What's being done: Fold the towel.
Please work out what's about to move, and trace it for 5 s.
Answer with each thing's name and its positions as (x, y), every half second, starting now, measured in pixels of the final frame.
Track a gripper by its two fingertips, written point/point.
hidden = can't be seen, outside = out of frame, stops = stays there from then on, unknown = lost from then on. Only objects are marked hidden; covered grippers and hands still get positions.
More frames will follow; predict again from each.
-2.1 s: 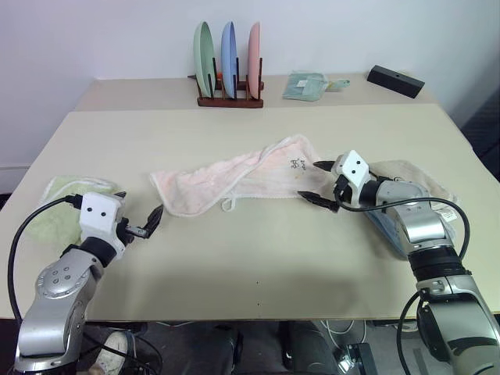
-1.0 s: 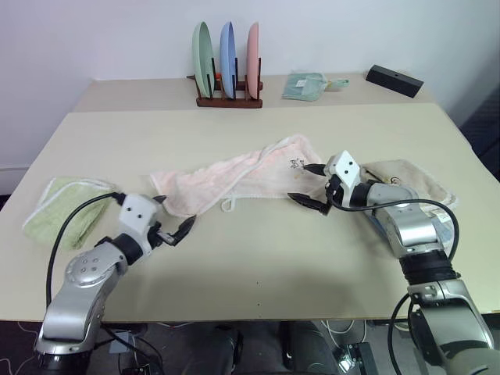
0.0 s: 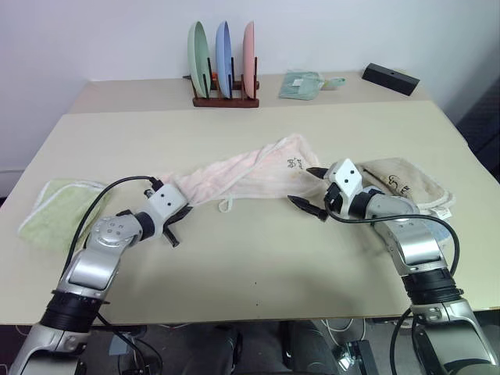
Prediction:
pink towel: (244, 176) (215, 197) (210, 198) (210, 198) (209, 202) (209, 203) (209, 203) (209, 203) (210, 203) (211, 202) (214, 202)
left gripper: (189, 204)/(193, 206) (153, 241)/(158, 245) (148, 243)/(152, 246) (150, 241)/(155, 244) (152, 237)/(157, 240) (155, 236)/(160, 239) (156, 236)/(161, 239) (158, 236)/(163, 239) (162, 234)/(167, 237) (166, 232)/(171, 235) (169, 231)/(173, 234)
right gripper: (305, 169)/(287, 195) (293, 142)/(284, 177) (254, 146)/(265, 172) (262, 162)/(266, 167) (280, 202)/(284, 205) (280, 181)/(283, 203) (289, 163)/(288, 193) (299, 193)/(305, 223) (303, 185)/(309, 218) (290, 179)/(294, 207) (300, 190)/(303, 210)

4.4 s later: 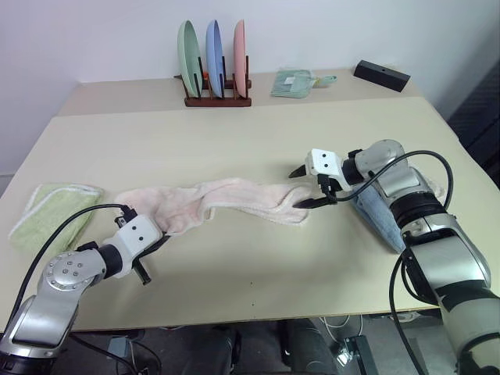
pink towel: (211, 202) (213, 202) (216, 202) (215, 203) (208, 178) (181, 51) (223, 175) (235, 223) (232, 210) (229, 207) (229, 205)
left gripper: (166, 232)/(170, 235) (168, 231)/(173, 234) (171, 230)/(175, 233) (169, 232)/(173, 235) (149, 200)/(154, 204) (59, 25)/(68, 29) (129, 198)/(133, 202) (143, 254)/(147, 258) (143, 203)/(149, 207) (140, 195)/(153, 204) (123, 174)/(155, 190)
right gripper: (288, 177)/(292, 206) (298, 188)/(301, 209) (307, 199)/(311, 213) (310, 196)/(312, 212) (313, 168)/(315, 175) (323, 20)/(326, 30) (326, 177)/(327, 181) (340, 227)/(343, 234) (319, 184)/(317, 192) (314, 173)/(311, 188) (323, 172)/(313, 203)

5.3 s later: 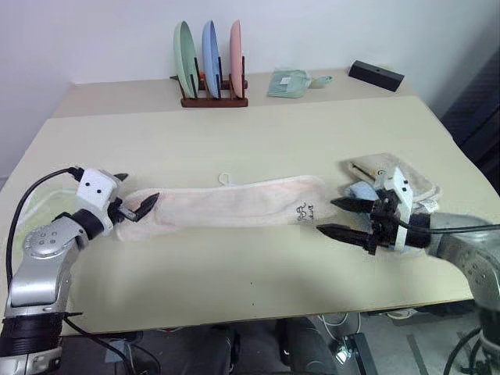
pink towel: (229, 205) (232, 205) (250, 205) (269, 204) (262, 206) (235, 211) stops
left gripper: (128, 174)/(159, 193) (126, 179)/(156, 198) (161, 191)/(187, 214) (197, 202)/(218, 230) (217, 211)/(236, 241) (215, 215)/(235, 245) (209, 219)/(229, 247) (198, 221)/(218, 246) (187, 223)/(198, 239) (175, 224)/(179, 232) (174, 210)/(176, 215)
right gripper: (330, 202)/(316, 227) (299, 226)/(304, 233) (324, 209)/(328, 215) (349, 192)/(352, 198) (321, 191)/(324, 196) (255, 205)/(253, 213) (263, 192)/(254, 204) (265, 176)/(263, 183) (265, 170)/(258, 189) (264, 164)/(253, 196) (261, 167)/(248, 202)

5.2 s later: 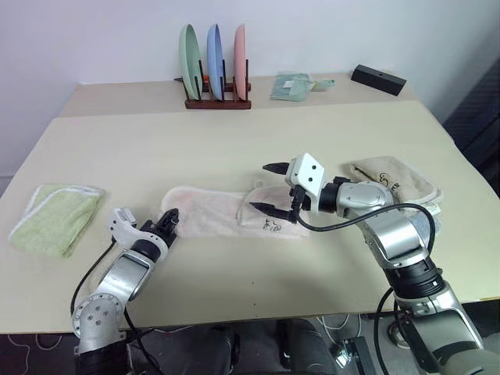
pink towel: (236, 213) (187, 203) (219, 211) (218, 212) (218, 213) (217, 214) (217, 214) (222, 213) (196, 195) (152, 163) (42, 199)
left gripper: (176, 209)/(177, 213) (123, 169)/(126, 173) (247, 216)/(250, 220) (227, 207)/(246, 220) (184, 181)/(200, 189) (196, 202)/(207, 208) (189, 200)/(205, 205) (177, 210)/(200, 208) (164, 192)/(179, 192) (132, 161)/(136, 165) (24, 216)/(28, 219)
right gripper: (262, 167)/(248, 202) (277, 170)/(262, 204) (275, 172)/(261, 205) (276, 174)/(261, 206) (264, 169)/(258, 182) (232, 209)/(231, 213) (238, 207)/(234, 220) (249, 195)/(242, 228) (251, 191)/(242, 227) (251, 189)/(241, 226) (248, 190)/(238, 227)

